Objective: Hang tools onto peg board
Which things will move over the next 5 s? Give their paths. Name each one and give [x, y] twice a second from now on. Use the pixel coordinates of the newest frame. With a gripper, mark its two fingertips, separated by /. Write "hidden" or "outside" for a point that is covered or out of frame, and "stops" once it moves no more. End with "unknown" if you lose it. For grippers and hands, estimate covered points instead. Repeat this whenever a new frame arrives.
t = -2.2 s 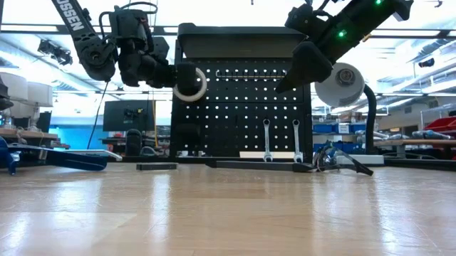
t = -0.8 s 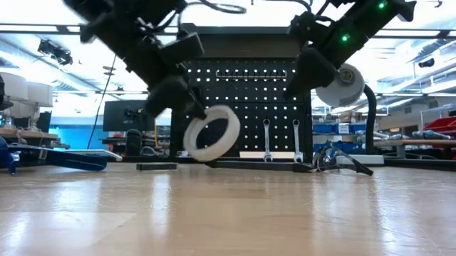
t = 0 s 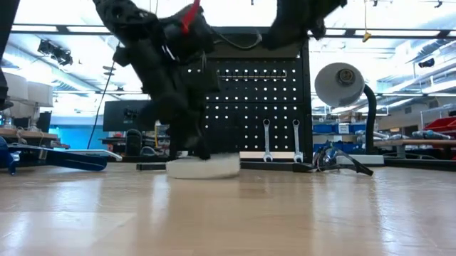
robot's left gripper: [208, 157]/[207, 158] [221, 136]/[218, 144] [238, 89]/[237, 94] [240, 81]/[240, 84] [250, 56]/[250, 56] [220, 36]/[224, 32] [201, 62]/[209, 60] [182, 76]/[194, 74] [199, 83]/[205, 77] [194, 105]/[199, 99] [192, 108]/[197, 100]
robot's right gripper: [263, 44]/[269, 48] [259, 31]/[267, 36] [258, 42]/[269, 49] [257, 42]/[268, 49] [257, 24]/[267, 32] [255, 20]/[265, 29] [255, 20]/[265, 28] [256, 30]/[265, 38] [258, 40]/[268, 47] [283, 74]/[292, 74] [268, 122]/[273, 117]

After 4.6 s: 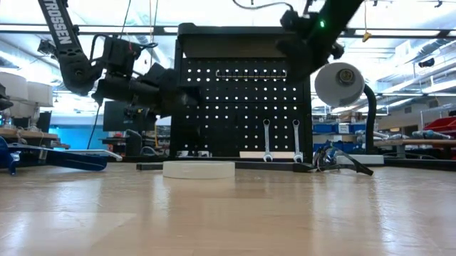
robot's right gripper: [287, 84]/[296, 82] [259, 121]/[266, 117] [243, 100]/[254, 101] [253, 122]/[263, 123] [253, 122]/[262, 120] [253, 125]/[253, 115] [265, 130]/[261, 123] [275, 144]/[276, 140] [255, 122]/[259, 123] [282, 126]/[287, 126] [282, 141]/[293, 143]

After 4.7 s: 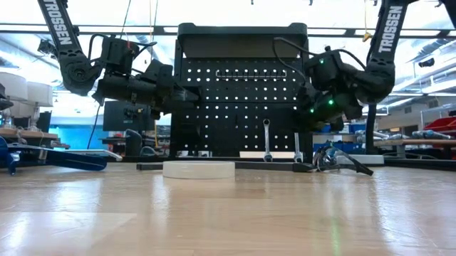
robot's right gripper: [287, 129]/[294, 130] [290, 145]/[301, 146] [290, 145]/[301, 146] [293, 147]/[304, 148] [292, 149]/[304, 151] [283, 149]/[294, 148] [281, 119]/[295, 120] [261, 127]/[274, 128] [282, 139]/[295, 140] [288, 142]/[301, 143] [283, 148]/[295, 148]

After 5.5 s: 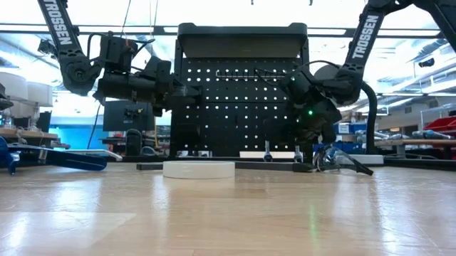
robot's right gripper: [281, 143]/[295, 144] [287, 148]/[300, 147] [286, 150]/[298, 149] [285, 152]/[298, 152] [286, 153]/[298, 153] [282, 151]/[295, 153] [285, 151]/[296, 152] [288, 151]/[299, 152] [291, 152]/[297, 152] [294, 152]/[295, 152] [286, 150]/[296, 152]

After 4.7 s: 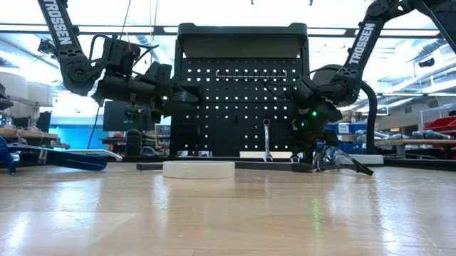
robot's right gripper: [293, 152]/[295, 152] [283, 150]/[296, 152] [286, 153]/[298, 154] [290, 154]/[299, 154] [292, 154]/[297, 154] [288, 154]/[296, 155] [289, 154]/[296, 155] [291, 154]/[295, 154] [289, 152]/[292, 152] stops

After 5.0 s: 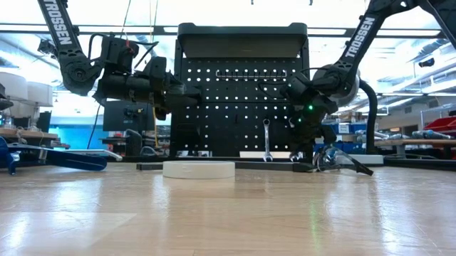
robot's right gripper: [289, 151]/[292, 151] [292, 147]/[294, 147] [287, 144]/[293, 145] [288, 145]/[295, 146] [284, 145]/[297, 147] [278, 149]/[292, 151] [282, 153]/[296, 153] [285, 150]/[299, 149] [288, 152]/[302, 152] [288, 152]/[301, 151] [283, 148]/[297, 148]

